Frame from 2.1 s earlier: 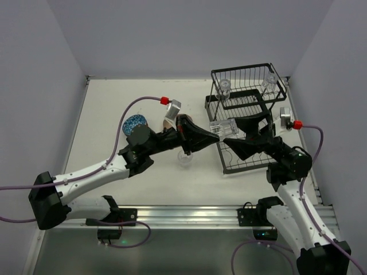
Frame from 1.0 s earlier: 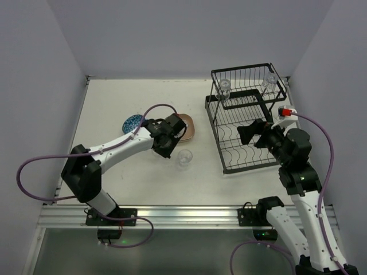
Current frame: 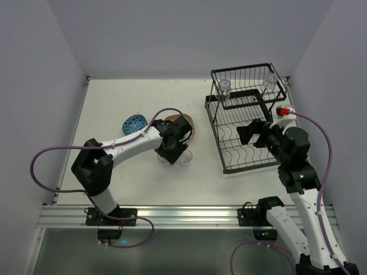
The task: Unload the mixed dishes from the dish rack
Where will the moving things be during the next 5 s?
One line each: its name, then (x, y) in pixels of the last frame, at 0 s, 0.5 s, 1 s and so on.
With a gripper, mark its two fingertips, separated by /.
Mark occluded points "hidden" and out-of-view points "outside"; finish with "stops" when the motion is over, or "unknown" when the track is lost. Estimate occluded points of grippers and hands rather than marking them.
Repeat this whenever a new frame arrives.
clear drinking glass: (269, 82) (269, 82) hidden hidden hidden hidden hidden (256, 81) (231, 111) (222, 123) (220, 127)
robot's left gripper: (164, 157)/(172, 163) (140, 124)/(162, 132) (124, 143)/(146, 148) (121, 142)/(144, 146) (123, 142)/(145, 146) (125, 141)/(147, 146) (125, 141)/(147, 146) (151, 128)/(168, 137) (204, 127)/(208, 139) (214, 126)/(215, 137) (215, 130)/(215, 130)
robot's right gripper: (238, 128)/(257, 128) (244, 118)/(262, 122) (264, 64)/(282, 78) (264, 66)/(279, 78) (262, 73)/(276, 83) (266, 75)/(275, 81) (266, 68)/(275, 75) (250, 81)/(257, 85) (228, 118)/(228, 113) (224, 126)/(223, 120) (219, 133)/(218, 125)

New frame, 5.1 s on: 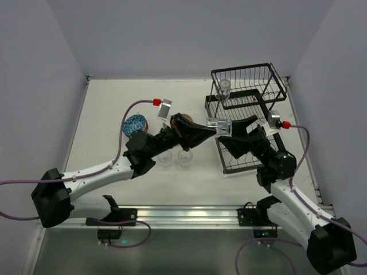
clear drinking glass: (220, 127) (181, 125) (157, 146) (143, 159) stops
clear drinking glass: (224, 89) (224, 89) (224, 89) (224, 89) (224, 89) (224, 89) (224, 89) (225, 89) (227, 89) (228, 89) (240, 82)
robot's left gripper: (215, 130)/(215, 130) (172, 121)/(172, 121) (147, 149)/(147, 149) (149, 160)/(149, 160) (151, 158)/(152, 158) (141, 153)/(155, 155) (111, 137)/(134, 137) (113, 140)/(136, 140) (117, 139)/(139, 140) (120, 139)/(142, 141) (124, 139)/(146, 141)
robot's right gripper: (220, 138)/(219, 123) (242, 121)/(255, 125) (236, 129)/(254, 134) (236, 131)/(255, 134) (236, 131)/(254, 134) (235, 132)/(254, 135) (248, 90)/(269, 95) (230, 86)/(248, 83) (223, 92)/(238, 88) (223, 86)/(234, 83) (233, 79)/(243, 77)

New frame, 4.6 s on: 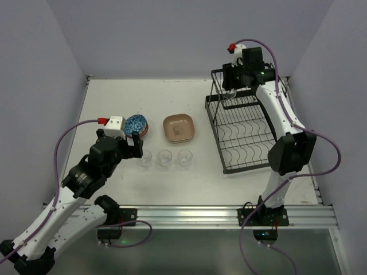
clear drinking glass: (229, 89) (245, 79) (220, 120) (214, 133) (213, 133) hidden hidden (176, 175) stops
robot's left gripper: (120, 139)/(142, 141) (140, 134)/(159, 139) (205, 136)/(206, 152) (208, 132)/(207, 147) (210, 140)/(210, 140) (185, 157)/(185, 157) (175, 183)/(175, 183) (178, 185)/(178, 186) (179, 180)/(185, 187) (142, 131)/(164, 134) (88, 137)/(113, 130)
robot's right gripper: (224, 85)/(234, 83) (244, 67)/(256, 65) (208, 131)/(209, 123) (212, 136)/(212, 125) (213, 144)/(212, 123) (238, 124)/(256, 125) (237, 134)/(257, 136) (237, 135)/(257, 136) (237, 135)/(257, 136) (239, 137)/(260, 137) (256, 138)/(279, 140)

